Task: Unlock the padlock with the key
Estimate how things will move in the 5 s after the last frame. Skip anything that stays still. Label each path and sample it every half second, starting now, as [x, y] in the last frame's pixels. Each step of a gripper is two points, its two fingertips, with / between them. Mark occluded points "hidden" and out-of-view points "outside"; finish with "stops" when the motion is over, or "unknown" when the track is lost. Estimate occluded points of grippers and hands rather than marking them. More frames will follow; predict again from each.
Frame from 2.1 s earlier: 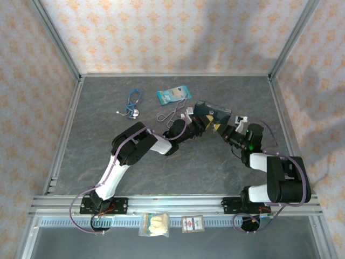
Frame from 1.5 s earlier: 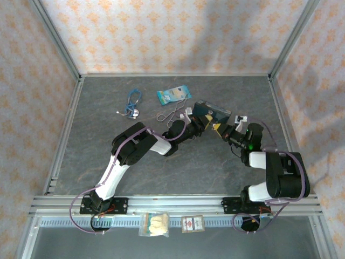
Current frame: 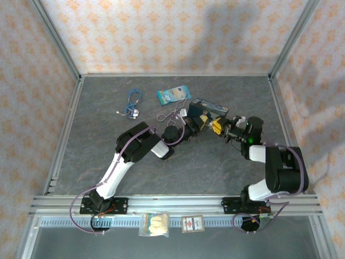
small black padlock: [206, 119] [207, 128] [208, 134] [209, 135] hidden hidden hidden hidden hidden hidden hidden
silver keys on a ring: [210, 126] [210, 135] [211, 141] [213, 141] hidden hidden hidden hidden hidden hidden hidden
robot's left gripper: [206, 119]/[207, 118] [208, 126]/[208, 126] [207, 131]/[207, 131] [193, 131]/[198, 127] [175, 122]/[180, 118] [173, 123]/[178, 118] [172, 123]/[176, 118] [170, 120]/[173, 115] [173, 121]/[175, 116] [181, 124]/[182, 121] [192, 121]/[194, 118]
robot's right gripper: [214, 121]/[213, 124] [219, 120]/[221, 125] [219, 124]/[223, 128] [213, 125]/[221, 129] [201, 132]/[211, 132] [205, 137]/[213, 135] [209, 133]/[210, 133] [207, 133]/[208, 133] [206, 131]/[207, 131] [201, 128]/[202, 128] [200, 127]/[200, 127]

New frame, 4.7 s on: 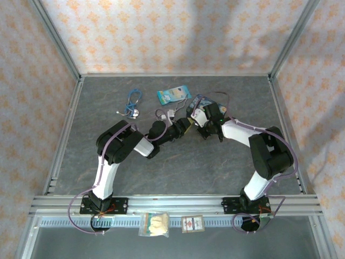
small black padlock: hidden hidden [196, 124] [196, 125] [194, 125] [189, 128] [179, 134] [171, 141] [167, 145] stops
silver keys on a ring: hidden hidden [202, 134] [203, 133] [201, 132] [196, 134] [187, 139] [179, 147] [175, 150] stops
robot's left gripper: [190, 123]/[192, 120] [191, 123]/[193, 120] [194, 119]/[195, 118] [192, 119]/[192, 119] [191, 120]/[191, 120] [188, 123]/[188, 123] [175, 127]/[175, 127] [167, 135]/[167, 135] [159, 139]/[164, 135] [130, 116]/[142, 110] [103, 117]/[118, 112]
robot's right gripper: [201, 129]/[201, 128] [199, 127]/[199, 127] [198, 128]/[199, 128] [197, 126]/[202, 122] [208, 112]/[216, 114] [215, 113]/[223, 117] [223, 112]/[231, 116] [227, 105]/[243, 113] [236, 113]/[253, 120] [242, 120]/[258, 128] [237, 119]/[254, 125]

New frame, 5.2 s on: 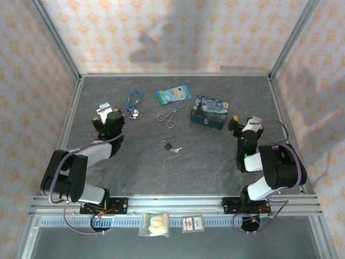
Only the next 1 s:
robot's left gripper: [97, 118]/[113, 112] [93, 127]/[109, 122] [94, 123]/[113, 118]

